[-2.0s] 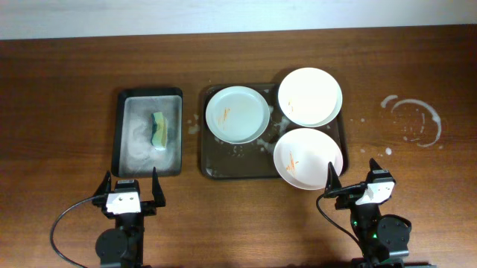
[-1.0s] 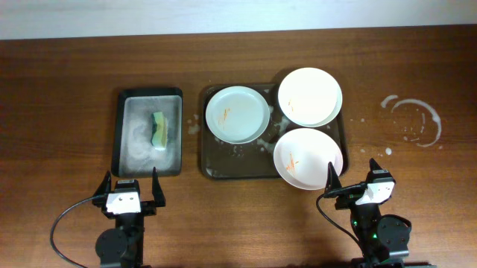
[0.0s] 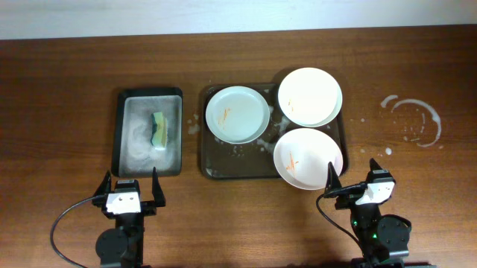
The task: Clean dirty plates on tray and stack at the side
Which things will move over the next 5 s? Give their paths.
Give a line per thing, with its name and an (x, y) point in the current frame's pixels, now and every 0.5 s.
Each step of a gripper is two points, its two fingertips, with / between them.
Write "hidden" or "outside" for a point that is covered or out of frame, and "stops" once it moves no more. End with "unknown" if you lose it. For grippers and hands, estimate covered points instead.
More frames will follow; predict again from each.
robot's left gripper: (111, 172)/(152, 169) (111, 172)/(152, 169) (110, 172)/(152, 169) (107, 169)/(150, 166) (104, 168)/(148, 164) (96, 168)/(142, 165) (90, 148)/(140, 148) (101, 118)/(148, 122) (125, 110)/(166, 118) (126, 124)/(164, 122) (119, 132)/(156, 122)
robot's right gripper: (332, 163)/(370, 160) (335, 162)/(374, 161) (333, 161)/(371, 157) (340, 157)/(382, 151) (343, 145)/(387, 140) (334, 133)/(376, 122) (318, 126)/(355, 113) (280, 116)/(310, 107) (262, 101)/(288, 95) (254, 105)/(272, 108) (257, 108)/(270, 111)

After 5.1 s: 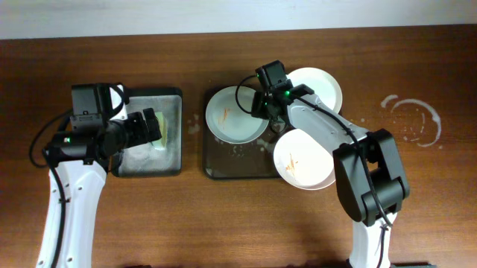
green and yellow sponge: (159, 130) (159, 130) (159, 130) (159, 130) (159, 130) (165, 132) (170, 130) (170, 130) (169, 131) (168, 132) (164, 131)
robot's left gripper: (119, 132)/(156, 122) (119, 132)/(156, 122) (136, 131)/(169, 123) (146, 120)/(156, 117) (151, 129)/(151, 129) (165, 130)/(165, 130) (173, 117)/(175, 117) (149, 123)/(173, 118) (157, 129)/(179, 127) (165, 130)/(171, 130) (163, 135)/(163, 135)
robot's right gripper: (256, 107)/(269, 109) (258, 113)/(269, 115) (263, 121)/(263, 121) stops

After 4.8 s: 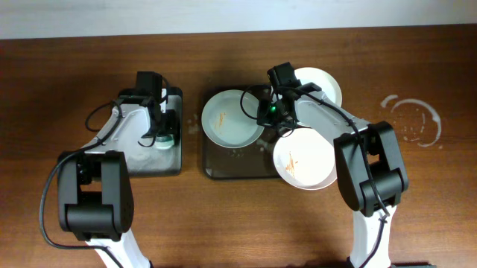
green and yellow sponge: (165, 133) (162, 127) (162, 127) (195, 114) (225, 114) (223, 111) (227, 113) (223, 119) (232, 121) (220, 119) (229, 122)
robot's left gripper: (163, 130)/(164, 130) (161, 123)/(161, 123) (161, 123)/(161, 123) (201, 104)/(201, 104) (229, 117)/(229, 117) (216, 106)/(216, 106) (237, 116)/(237, 116) (216, 114)/(216, 114) (236, 119)/(236, 119) (213, 115)/(213, 115) (238, 122)/(238, 122)

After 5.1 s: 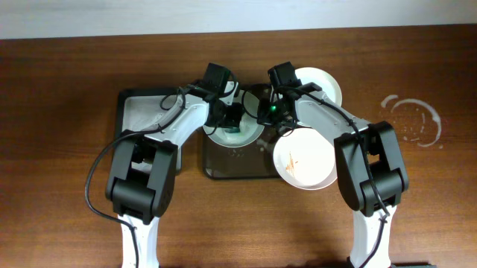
green and yellow sponge: (232, 123) (214, 121) (214, 117) (213, 112) (213, 108) stops
pale blue plate: (233, 119) (233, 120) (264, 102) (295, 85) (326, 67) (335, 56) (326, 54) (317, 55) (320, 64) (323, 73) (336, 82)
robot's left gripper: (235, 120)/(235, 120) (215, 125)/(215, 125) (221, 109)/(221, 109) (213, 103)/(213, 103) stops
robot's right gripper: (262, 120)/(262, 120) (262, 120)/(262, 120) (257, 122)/(257, 122) (309, 95)/(309, 95) (355, 80)/(355, 80) (353, 59)/(353, 59) (344, 55)/(344, 55) (338, 54)/(338, 54) (337, 57)/(337, 57) (351, 63)/(351, 63) (357, 83)/(358, 83)

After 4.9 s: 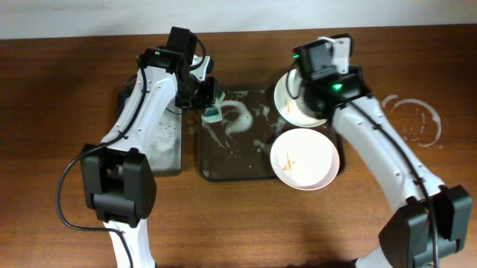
green and yellow sponge: (213, 108) (213, 108) (213, 108) (213, 108) (213, 108) (213, 108) (213, 108) (211, 104) (210, 106) (217, 113) (231, 122)
pale blue plate: (325, 80) (378, 90) (417, 110) (410, 115) stops
pinkish white plate: (305, 159) (305, 159) (305, 159) (305, 159) (305, 159) (305, 159) (300, 159) (276, 146) (258, 140) (252, 138) (252, 138)
robot's left gripper: (214, 103)/(214, 103) (214, 103)/(214, 103) (214, 103)/(214, 103) (215, 104)/(215, 104) (215, 104)/(215, 104) (215, 104)/(215, 104) (215, 104)/(215, 104) (213, 100)/(213, 100) (210, 103)/(210, 103) (233, 117)/(233, 117) (238, 137)/(238, 137)
robot's right gripper: (351, 78)/(351, 78) (439, 105)/(439, 105) (442, 133)/(442, 133) (423, 127)/(433, 141) (350, 137)/(365, 144) (329, 158)/(339, 160) (330, 163)/(331, 164) (312, 149)/(312, 149) (282, 150)/(282, 151) stops

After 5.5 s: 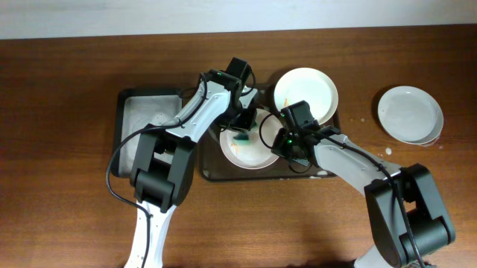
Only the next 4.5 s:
green and yellow sponge: (244, 131) (239, 146) (238, 136) (235, 139) (239, 136) (237, 146) (239, 140) (236, 127) (234, 128) (235, 137)
robot's left gripper: (244, 129)/(244, 129) (239, 151)/(239, 151) (239, 122)/(239, 122) (236, 138)/(236, 138) (239, 134)/(239, 134) (232, 153)/(232, 153) (239, 133)/(239, 133) (237, 125)/(237, 125) (232, 121)/(232, 121) (240, 141)/(240, 141)

